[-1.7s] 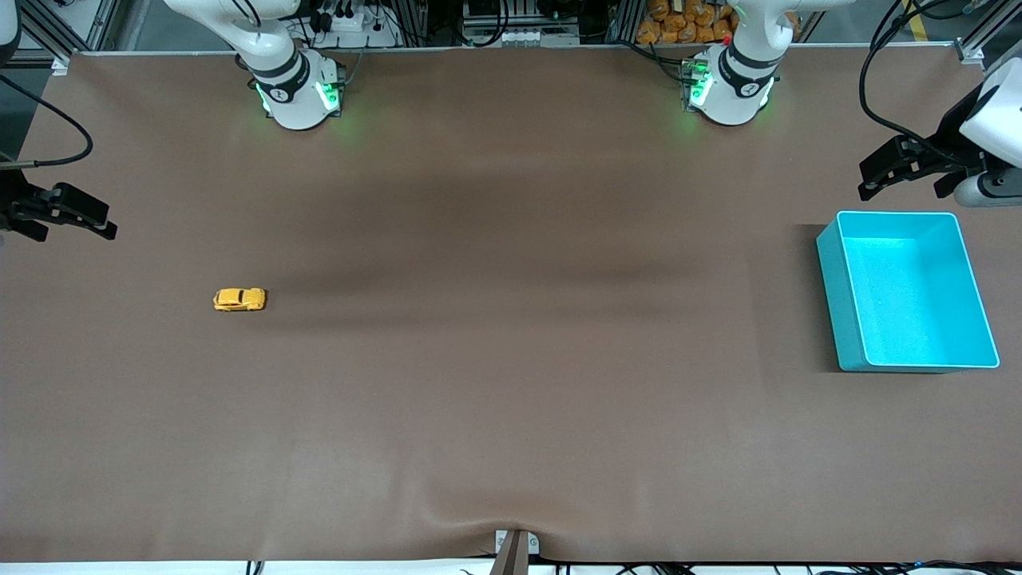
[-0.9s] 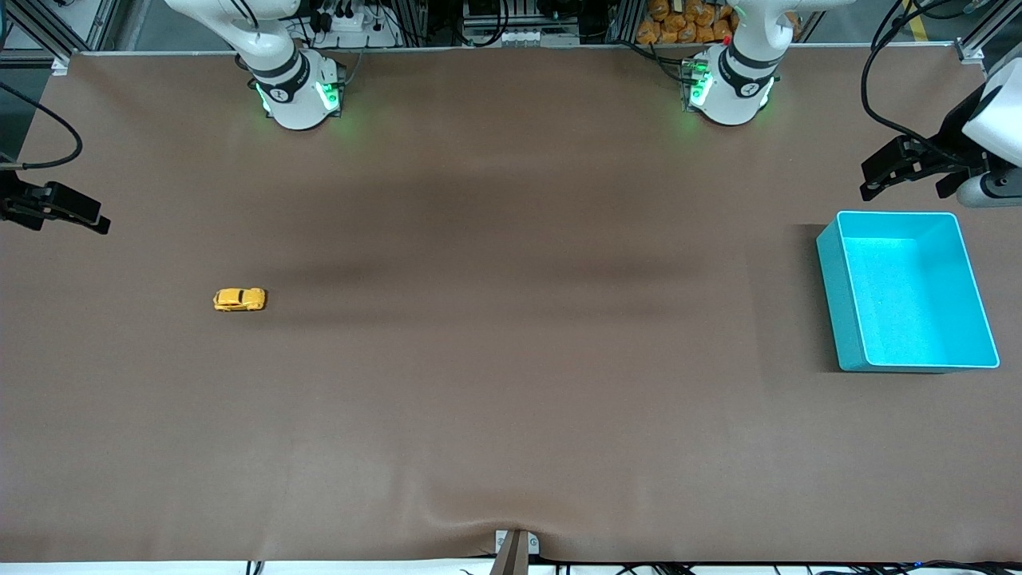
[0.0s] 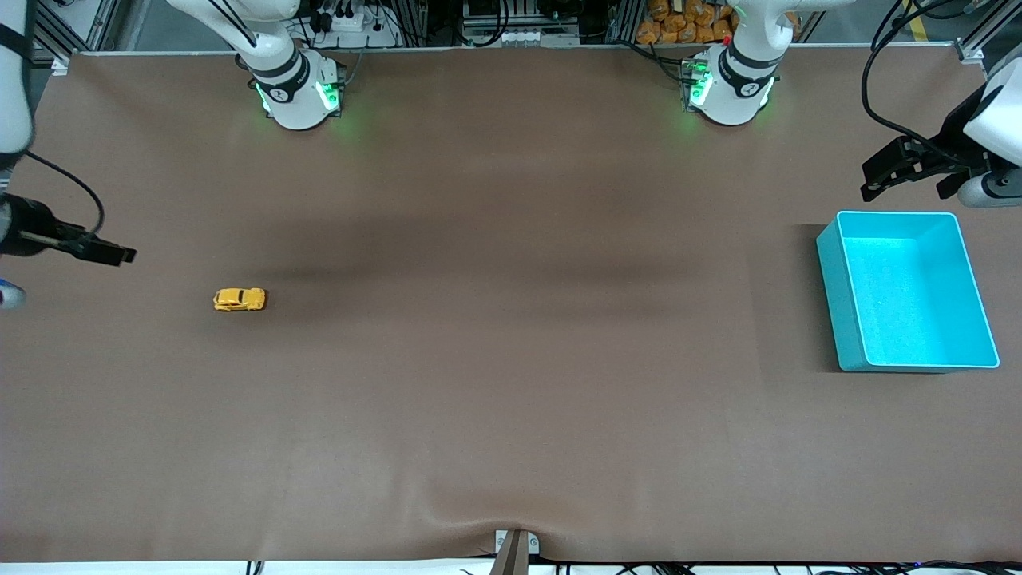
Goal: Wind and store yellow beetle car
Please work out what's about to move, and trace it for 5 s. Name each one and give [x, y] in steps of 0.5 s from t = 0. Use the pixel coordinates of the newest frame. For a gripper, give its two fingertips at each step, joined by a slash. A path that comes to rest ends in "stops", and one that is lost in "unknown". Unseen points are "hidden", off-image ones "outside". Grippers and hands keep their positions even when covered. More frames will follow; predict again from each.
robot's right gripper: [84, 234]/[132, 255] [140, 250]/[168, 286] [186, 263]/[193, 308] [214, 273]/[211, 318] [238, 275]/[234, 316] [242, 276]/[236, 316] [238, 277]/[233, 313] [238, 282]/[233, 313] stops

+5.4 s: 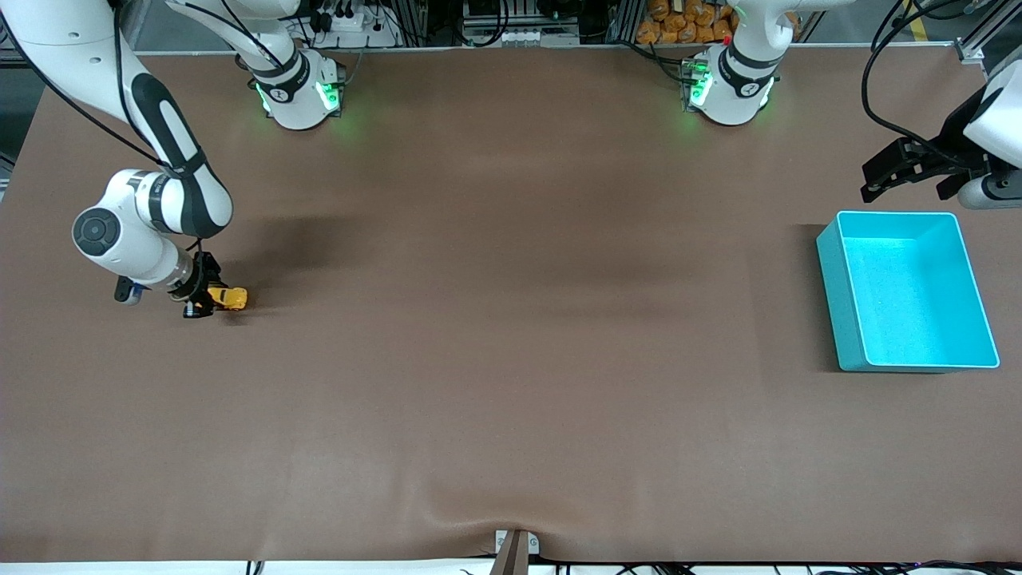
yellow beetle toy car: [222, 297] [205, 297] [188, 297] [175, 296] [161, 294] [163, 294] [168, 294] [242, 297] [448, 301] [666, 296] [798, 284]
robot's right gripper: [223, 289]/[220, 306] [207, 288]/[204, 306] [187, 288]/[184, 305] [174, 287]/[171, 305] [160, 287]/[157, 304] [157, 287]/[154, 304] [163, 275]/[160, 306] [107, 258]/[103, 304] [86, 257]/[84, 309] [61, 253]/[62, 307] [93, 260]/[114, 308]

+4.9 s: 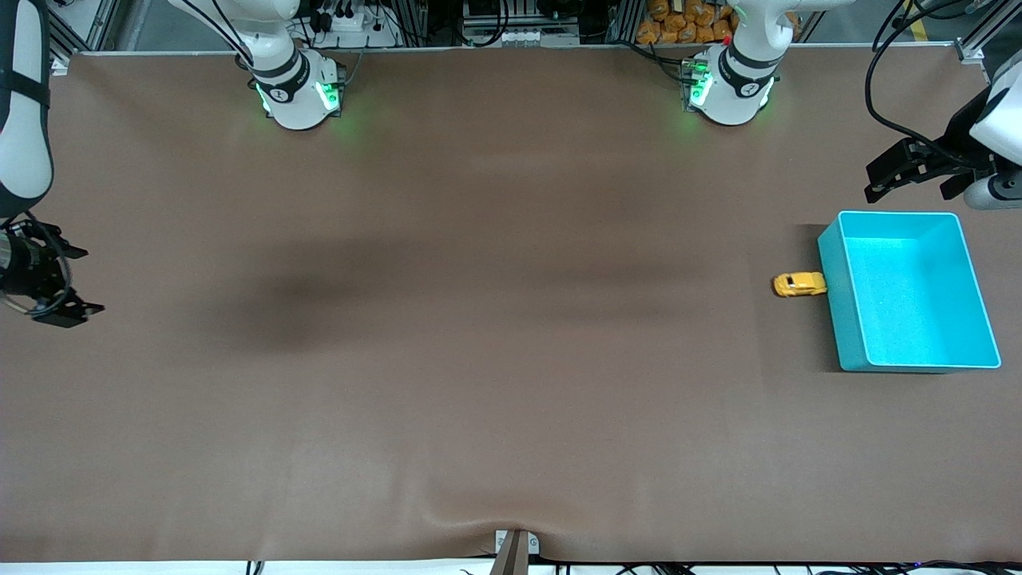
robot's left gripper: [871, 197]/[940, 193] [875, 197]/[943, 193] [867, 213]/[932, 206] [840, 231]/[892, 206] [801, 255]/[842, 223] [781, 275]/[811, 239] [791, 296]/[806, 255] [815, 300]/[819, 260] [802, 301]/[803, 263] [792, 302]/[793, 270] [776, 300]/[778, 281]
robot's right gripper: [82, 257]/[96, 309] [90, 256]/[123, 293] [93, 255]/[132, 285] [83, 240]/[128, 263] [70, 213]/[121, 229] [49, 189]/[107, 204] [32, 205]/[91, 221] [29, 211]/[90, 227] [39, 213]/[101, 228] stops

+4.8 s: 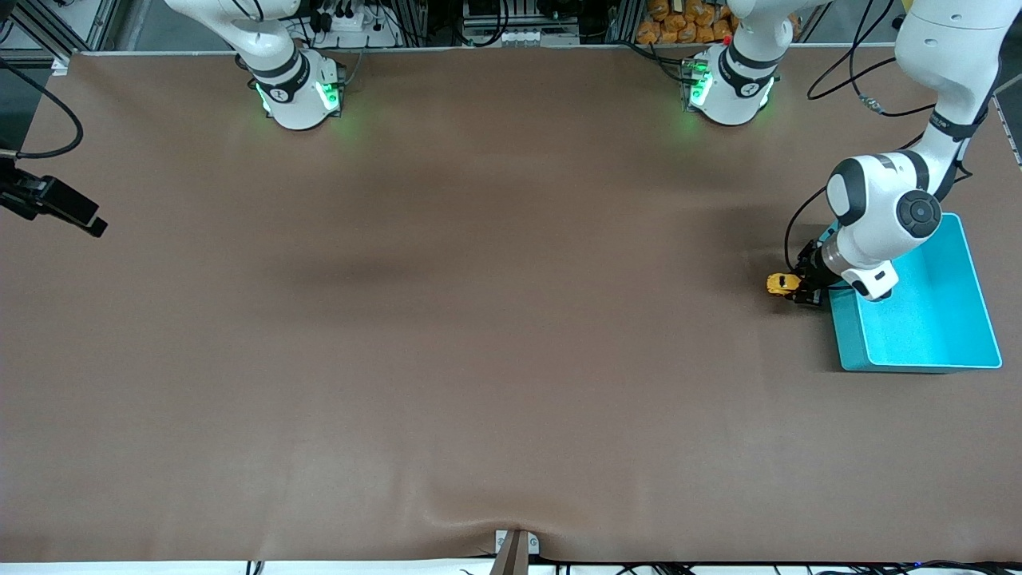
yellow beetle toy car: [794, 286] [792, 295] [791, 305] [840, 303] [892, 302] [931, 299] [933, 296] [924, 300] [898, 298] [887, 296] [886, 295]
robot's left gripper: [790, 297]/[791, 278] [760, 306]/[763, 288] [782, 314]/[787, 294] [822, 321]/[830, 301] [881, 319]/[895, 302] [922, 303]/[941, 291] [918, 298]/[941, 293] [910, 300]/[933, 299] [883, 299]/[903, 299] [875, 295]/[903, 296] [893, 306]/[939, 306]

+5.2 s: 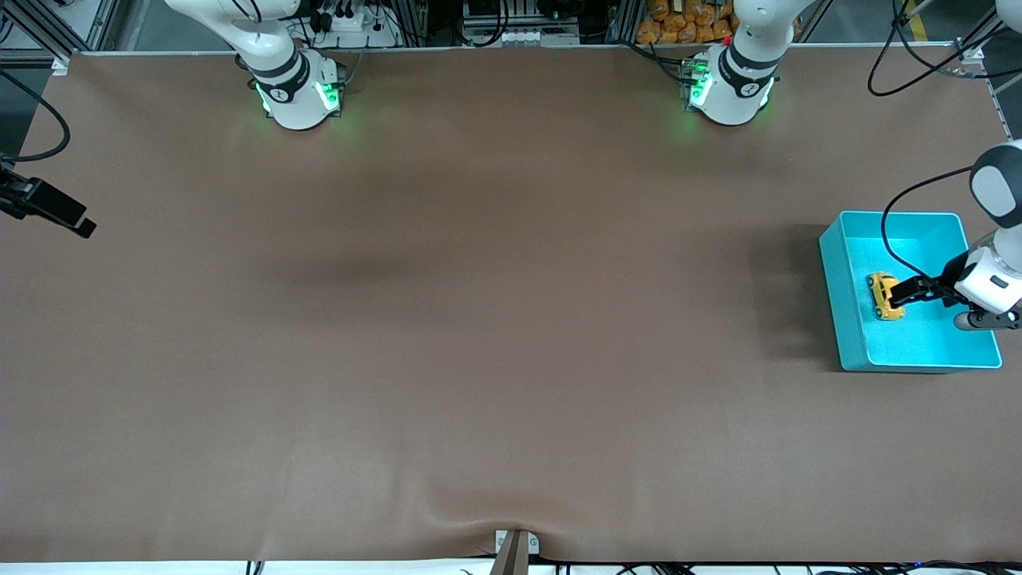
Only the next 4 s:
robot's left gripper: [894, 305]/[943, 303] [847, 284]/[901, 279] [856, 230]/[920, 224] [863, 190]/[930, 187] [864, 175]/[933, 175] [867, 171]/[937, 171] [873, 169]/[944, 168] stops

